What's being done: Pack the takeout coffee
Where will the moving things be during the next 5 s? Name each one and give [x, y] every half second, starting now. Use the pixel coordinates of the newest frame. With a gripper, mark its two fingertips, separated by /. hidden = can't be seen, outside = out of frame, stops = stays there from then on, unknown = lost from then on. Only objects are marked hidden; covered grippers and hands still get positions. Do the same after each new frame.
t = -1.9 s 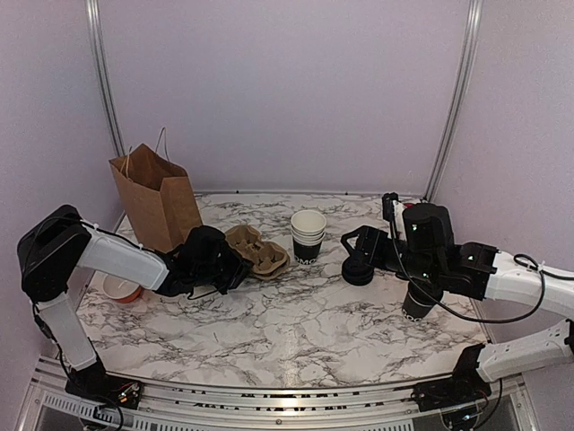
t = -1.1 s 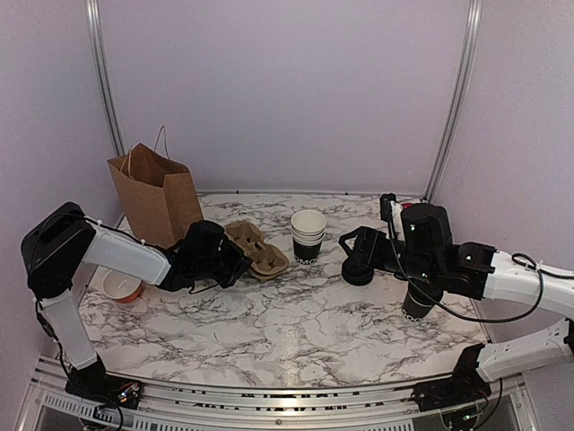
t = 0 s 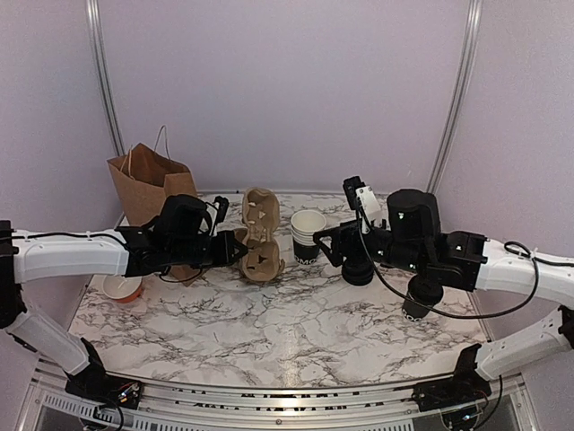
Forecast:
brown pulp cup carrier: [260, 234] [291, 249] [308, 251] [317, 254] [317, 254] [321, 249] [326, 244] [330, 244] [333, 244] [338, 245] [339, 246]
robot's left gripper: [246, 251]/[246, 251] [264, 261]/[264, 261] [279, 263]/[279, 263] [288, 268]/[288, 268] [290, 268]/[290, 268] [286, 259]/[292, 265] [260, 220]/[287, 238] [161, 159]/[193, 149] [93, 176]/[116, 154] [106, 197]/[126, 172] [107, 203]/[121, 176]
robot's right gripper: [315, 237]/[340, 228] [309, 277]/[328, 244] [301, 275]/[323, 246] [301, 268]/[323, 242] [304, 259]/[319, 243] [305, 257]/[319, 243] [316, 243]/[331, 232] [321, 243]/[336, 232] [325, 244]/[339, 233] [331, 245]/[346, 234] [331, 245]/[346, 235]

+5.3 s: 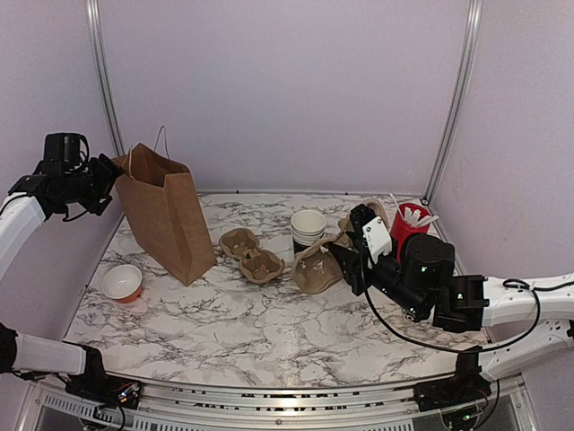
brown paper bag: [163, 213] [163, 213] [171, 214] [176, 215] [176, 215] [177, 214] [177, 214] [176, 215] [179, 186] [179, 180] [208, 230]
brown pulp cup carrier: [340, 247] [340, 247] [338, 247] [332, 240] [329, 234] [332, 237] [333, 239] [333, 241] [325, 231] [317, 215] [326, 210]
robot's left gripper: [110, 196]/[123, 170] [122, 198]/[133, 177] [123, 181]/[125, 177] [126, 146]/[129, 143] [113, 177]/[128, 164] [126, 186]/[143, 172] [128, 186]/[144, 167] [135, 193]/[148, 178] [139, 162]/[139, 162] [143, 139]/[143, 139] [179, 187]/[179, 187]
robot's right gripper: [331, 245]/[346, 235] [331, 246]/[346, 236] [330, 247]/[345, 236] [324, 235]/[339, 223] [323, 231]/[339, 220] [325, 236]/[341, 224] [327, 236]/[342, 225] [327, 237]/[342, 226] [321, 238]/[336, 226] [310, 213]/[325, 198] [311, 214]/[323, 194]

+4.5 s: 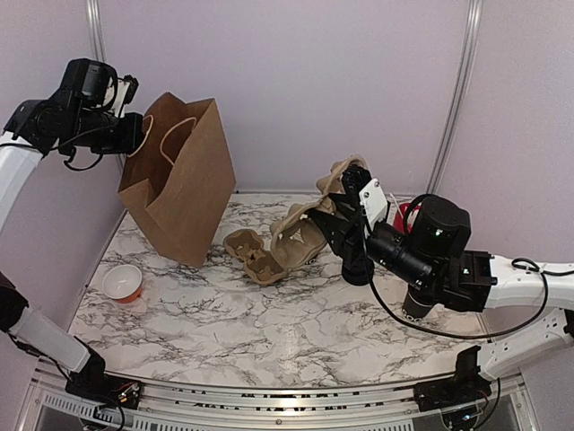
brown paper bag: [179, 180] [208, 230] [218, 249] [220, 256] [222, 260] [225, 260] [223, 265] [237, 271] [265, 270] [287, 269] [283, 272]
brown pulp cup carrier: [317, 215] [326, 210] [317, 230] [303, 258] [281, 267] [251, 251] [240, 264] [243, 264] [257, 263] [266, 266] hidden
robot's left gripper: [143, 139]/[143, 139] [179, 187]/[179, 187] [220, 217]/[220, 217] [223, 236]/[223, 236] [212, 208]/[212, 208] [226, 219]/[226, 219] [228, 217]/[228, 217] [239, 232]/[239, 232] [233, 221]/[233, 221] [254, 229]/[254, 229] [273, 246]/[273, 246]
robot's right gripper: [310, 213]/[325, 198] [311, 214]/[323, 194] [346, 220]/[343, 191] [304, 265]/[293, 246] [272, 263]/[264, 254] [248, 237]/[254, 231] [237, 264]/[251, 253] [247, 253]/[263, 237] [257, 264]/[272, 249] [260, 260]/[274, 247] [254, 287]/[266, 273]

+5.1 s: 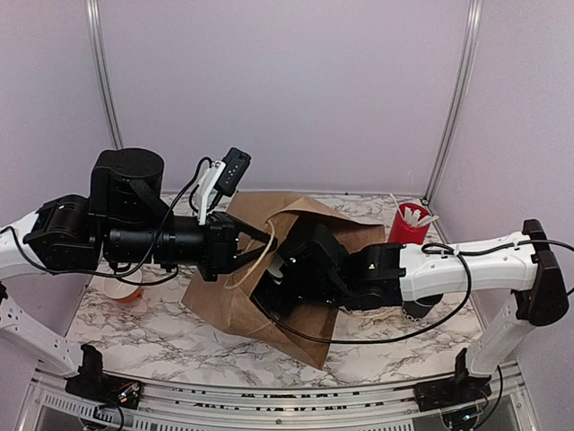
brown paper bag: [282, 272] [303, 257] [316, 252] [283, 262] [250, 272] [233, 272] [230, 270] [226, 257] [230, 256] [225, 246] [220, 240]
brown pulp cup carrier: hidden hidden [307, 274] hidden hidden hidden hidden hidden [246, 277] [241, 269] [237, 265]
brown pulp cup carrier: hidden hidden [254, 245] hidden hidden [265, 234] hidden hidden [264, 235] stops
robot's left gripper: [277, 245]/[277, 245] [292, 224]/[292, 224] [302, 226]/[302, 226] [300, 240]/[300, 240] [220, 224]/[220, 224] [198, 222]/[198, 222] [192, 222]/[192, 222] [189, 220]/[189, 220] [191, 220]/[191, 220] [198, 219]/[198, 219] [191, 212]/[191, 212]
robot's right gripper: [254, 286]/[266, 271] [278, 274]/[290, 260] [297, 277]/[309, 263] [293, 286]/[303, 271] [244, 319]/[251, 306] [229, 329]/[236, 316] [220, 325]/[232, 302] [220, 291]/[240, 258] [214, 241]/[243, 209] [215, 214]/[244, 189] [259, 185]/[283, 156]

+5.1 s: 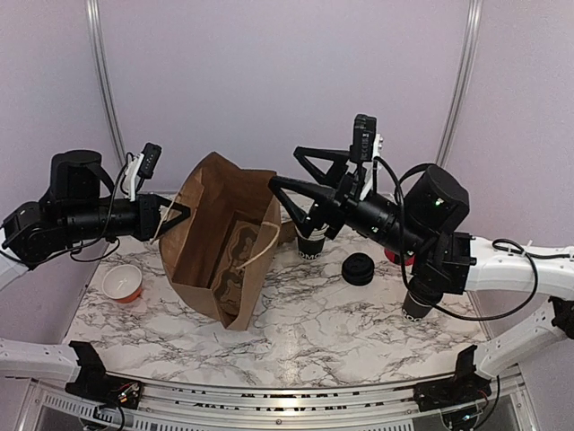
brown paper bag: [220, 240] [211, 236] [227, 215] [219, 247] [200, 262] [177, 258] [193, 256] [204, 264] [204, 270] stops
brown pulp cup carrier: [236, 265] [224, 251] [237, 249] hidden [193, 289] [177, 279] hidden hidden hidden hidden hidden
robot's left gripper: [188, 212]/[188, 212] [178, 207]/[178, 207] [193, 179]/[193, 179] [185, 219]/[191, 214] [170, 201]/[190, 184] [163, 198]/[178, 185] [177, 178]/[179, 162] [177, 208]/[183, 189] [170, 210]/[177, 196] [174, 211]/[180, 198] [171, 211]/[175, 196]
robot's right gripper: [271, 180]/[295, 152] [304, 170]/[334, 148] [333, 171]/[371, 162] [354, 211]/[394, 206] [388, 237]/[429, 236] [402, 258]/[441, 258] [384, 252]/[422, 250] [375, 249]/[412, 247] [370, 250]/[406, 248] stops

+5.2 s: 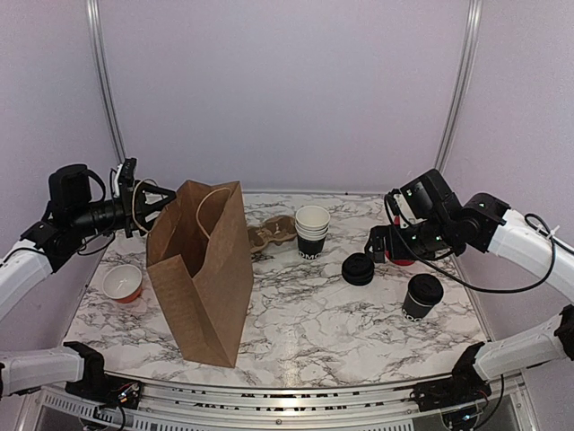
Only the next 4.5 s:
brown paper bag: [203, 269] [202, 269] [201, 269] [201, 268] [201, 268] [198, 267] [186, 259] [198, 265] stops
robot's left gripper: [170, 210]/[175, 195] [170, 211]/[173, 198] [166, 214]/[171, 205] [160, 211]/[164, 206] [158, 217]/[161, 212] [163, 216]/[163, 216] [146, 214]/[146, 214] [162, 229]/[162, 229] [148, 222]/[151, 202] [109, 226]/[123, 203]
robot's right gripper: [366, 250]/[402, 248] [365, 249]/[400, 248] [365, 252]/[400, 250] [366, 253]/[401, 251] [366, 254]/[401, 251] [371, 254]/[406, 250] [382, 260]/[419, 256] [387, 260]/[425, 256] [395, 262]/[433, 260] [400, 273]/[439, 272]

